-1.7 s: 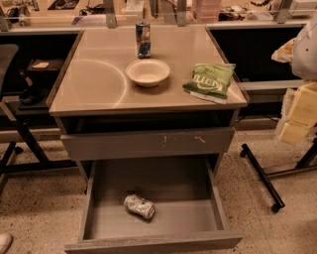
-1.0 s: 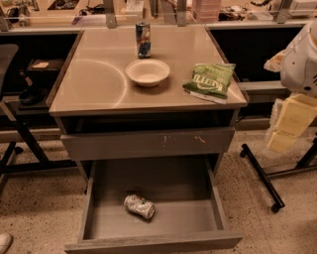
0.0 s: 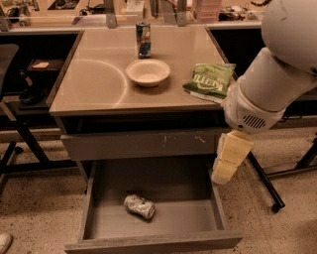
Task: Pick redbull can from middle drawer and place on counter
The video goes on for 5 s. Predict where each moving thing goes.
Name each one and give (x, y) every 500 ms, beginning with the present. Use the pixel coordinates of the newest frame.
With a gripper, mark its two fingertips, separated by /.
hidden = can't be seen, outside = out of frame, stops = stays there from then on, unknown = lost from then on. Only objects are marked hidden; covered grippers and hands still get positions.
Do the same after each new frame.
robot gripper with yellow fingers: (218, 181)/(222, 105) (208, 194)/(212, 123) (197, 207)/(202, 140) (190, 210)/(196, 149) (180, 212)/(186, 156) (167, 215)/(175, 162) (161, 218)/(169, 166) (153, 221)/(163, 171) (145, 222)/(156, 175) (140, 224)/(151, 179) (135, 232)/(146, 189)

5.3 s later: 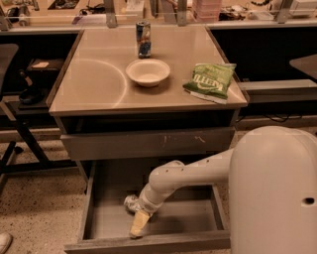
silver soda can: (139, 206) (139, 206) (139, 206) (139, 206) (138, 208) (137, 210) (135, 211) (130, 209) (121, 199) (110, 185) (108, 181)
robot gripper with yellow fingers: (134, 237)/(144, 193) (133, 236)/(143, 193) (135, 230)/(144, 189) (134, 234)/(144, 192) (135, 229)/(142, 199) (135, 223)/(141, 204) (134, 223)/(139, 204) (129, 222)/(133, 202) (120, 213)/(124, 191) (108, 199)/(113, 177) (106, 195)/(111, 173)

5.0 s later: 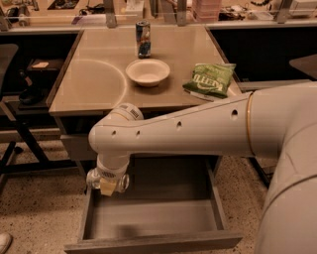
silver soda can: (108, 181) (108, 177) (108, 162) (104, 142) (99, 124) (98, 116) (95, 98) (94, 89) (94, 80) (95, 81) (97, 81)
robot gripper with yellow fingers: (106, 195)/(111, 173) (105, 192)/(111, 169) (105, 178)/(112, 153) (102, 160)/(109, 133) (96, 141)/(104, 114) (95, 134)/(103, 106) (93, 116)/(100, 88) (92, 106)/(99, 80) (92, 95)/(99, 71) stops

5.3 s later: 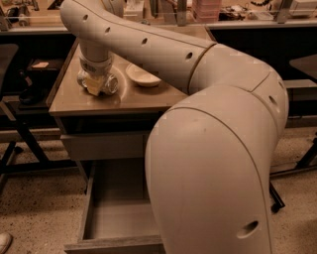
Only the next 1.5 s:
robot gripper with yellow fingers: (95, 96)/(102, 73) (95, 95)/(102, 73) (90, 101)/(104, 65) (85, 107)/(105, 58)

